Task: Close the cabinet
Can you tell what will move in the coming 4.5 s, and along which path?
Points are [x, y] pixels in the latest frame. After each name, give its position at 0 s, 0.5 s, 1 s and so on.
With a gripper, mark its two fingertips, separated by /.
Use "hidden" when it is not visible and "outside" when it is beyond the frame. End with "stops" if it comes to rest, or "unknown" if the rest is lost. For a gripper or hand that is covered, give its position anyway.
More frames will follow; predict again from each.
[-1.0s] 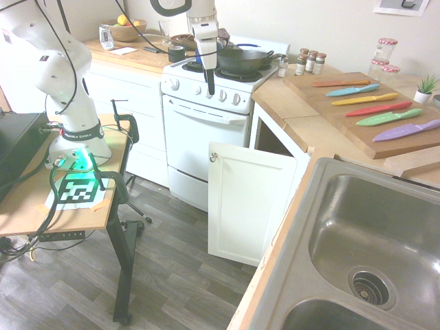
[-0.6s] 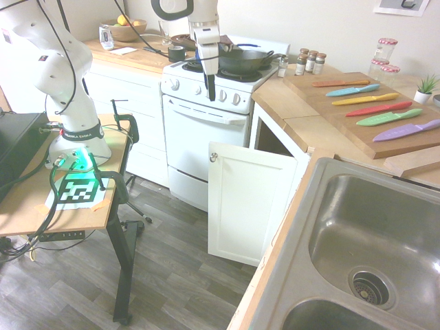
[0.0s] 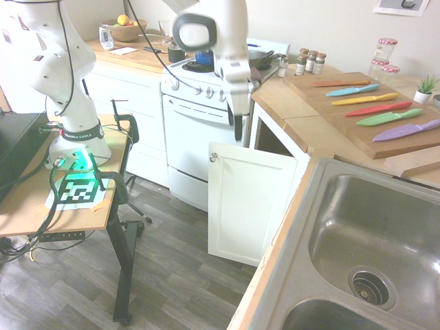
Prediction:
white cabinet door: [247, 205] [247, 205] [247, 205] [247, 205] [247, 205] [247, 205] [247, 205] [247, 204] [249, 203] [259, 195]
gripper: [237, 136]/[233, 124] [248, 180]/[243, 165] [246, 197]/[237, 182] [239, 184]/[227, 172] [238, 179]/[225, 168] [242, 177]/[229, 167] [243, 175]/[234, 168] [238, 171]/[235, 169] [238, 157]/[237, 157] [244, 138]/[244, 138]

